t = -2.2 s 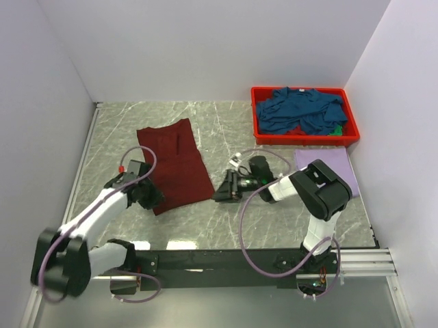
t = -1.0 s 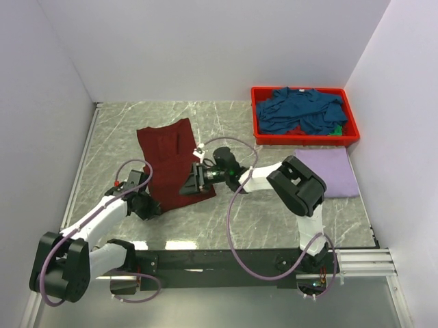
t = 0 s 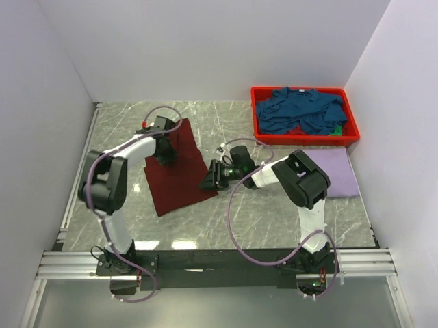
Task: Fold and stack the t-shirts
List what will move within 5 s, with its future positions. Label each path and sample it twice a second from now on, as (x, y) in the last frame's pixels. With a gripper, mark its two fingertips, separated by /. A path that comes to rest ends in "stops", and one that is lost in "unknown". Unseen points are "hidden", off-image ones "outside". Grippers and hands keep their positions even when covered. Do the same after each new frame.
dark red t-shirt: (177, 167) (184, 166) (191, 164) (192, 163) (192, 163) (192, 163) (192, 163) (192, 163) (192, 163) (193, 165) (197, 175)
robot's left gripper: (169, 163)/(173, 160) (187, 159)/(192, 157) (172, 149)/(187, 143) (145, 181)/(166, 173) (147, 188)/(167, 181) (149, 193)/(171, 186) (157, 204)/(170, 201) (161, 204)/(172, 201) (162, 206)/(172, 202) (170, 202)/(170, 202) (177, 220)/(177, 220)
robot's right gripper: (198, 186)/(203, 188) (208, 191)/(212, 193) (218, 188)/(227, 189) (218, 197)/(229, 197) (219, 200)/(227, 199) (220, 201)/(221, 201) (222, 200)/(222, 200) (222, 200)/(222, 200) (222, 200)/(222, 200) (223, 199)/(223, 199) (235, 217)/(235, 217)

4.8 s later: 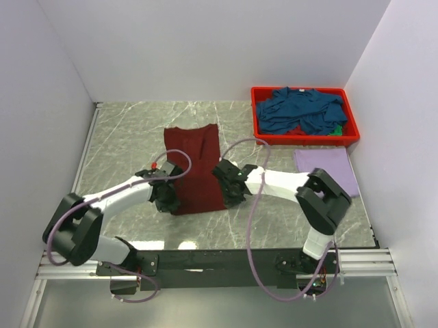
dark red t-shirt: (195, 170) (202, 185) (203, 182) (202, 181) (202, 179) (202, 178) stops
robot's left gripper: (173, 211)/(173, 211) (177, 220)/(177, 220) (174, 177)/(174, 177) (175, 170)/(175, 170) (163, 161)/(179, 152) (180, 161)/(187, 158) (180, 153)/(188, 148) (183, 167)/(194, 162) (175, 192)/(184, 185) (161, 188)/(174, 178) (160, 186)/(173, 177)
robot's right gripper: (229, 206)/(229, 206) (245, 218)/(245, 218) (235, 169)/(235, 169) (227, 161)/(227, 161) (229, 153)/(236, 154) (204, 157)/(209, 158) (215, 152)/(219, 154) (211, 169)/(215, 172) (222, 183)/(225, 187) (180, 181)/(184, 183) (189, 183)/(194, 187)

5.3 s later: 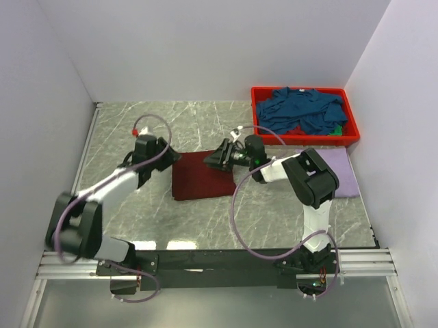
dark red t-shirt: (202, 175) (201, 174) (201, 174) (201, 174) (201, 174) (201, 174) (201, 176) (204, 180) (207, 182) (218, 184) (247, 182)
robot's left gripper: (173, 161)/(180, 156) (178, 153)/(182, 150) (169, 144)/(184, 138) (223, 172)/(234, 178) (233, 185)/(240, 192) (228, 184)/(234, 190) (227, 192)/(227, 192) (229, 192)/(229, 192) (230, 193)/(230, 193) (216, 177)/(234, 186) (156, 149)/(180, 148)
robot's right gripper: (203, 160)/(207, 164) (215, 150)/(219, 154) (231, 147)/(240, 151) (271, 157)/(289, 167) (281, 168)/(299, 179) (280, 169)/(298, 180) (270, 166)/(285, 177) (239, 172)/(248, 185) (222, 178)/(227, 185) (235, 184)/(235, 184) (274, 176)/(274, 176)

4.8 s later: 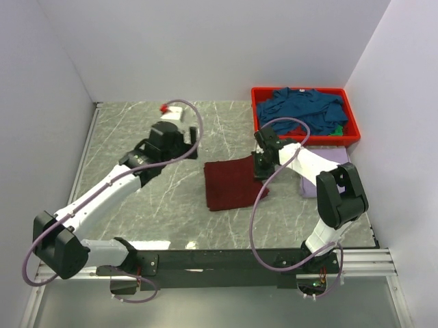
dark red t-shirt: (235, 184) (271, 180) (293, 174) (307, 171) (313, 170) (316, 171) (322, 172) (329, 172) stops
robot's left gripper: (174, 144)/(198, 147) (141, 156)/(164, 152) (140, 156)/(164, 152) (143, 158)/(166, 154) (143, 158)/(166, 154) (144, 158)/(167, 154) (146, 159)/(169, 155) (147, 161)/(169, 157) (147, 161)/(169, 158) (137, 150)/(161, 142) (98, 160)/(119, 144)
robot's right gripper: (257, 180)/(257, 180) (293, 169)/(293, 169) (310, 158)/(310, 158) (318, 152)/(318, 152) (329, 149)/(329, 149) (338, 157)/(338, 157) (347, 160)/(347, 160) (354, 163)/(362, 161) (350, 157)/(363, 159) (340, 141)/(359, 154) (336, 160)/(358, 171)

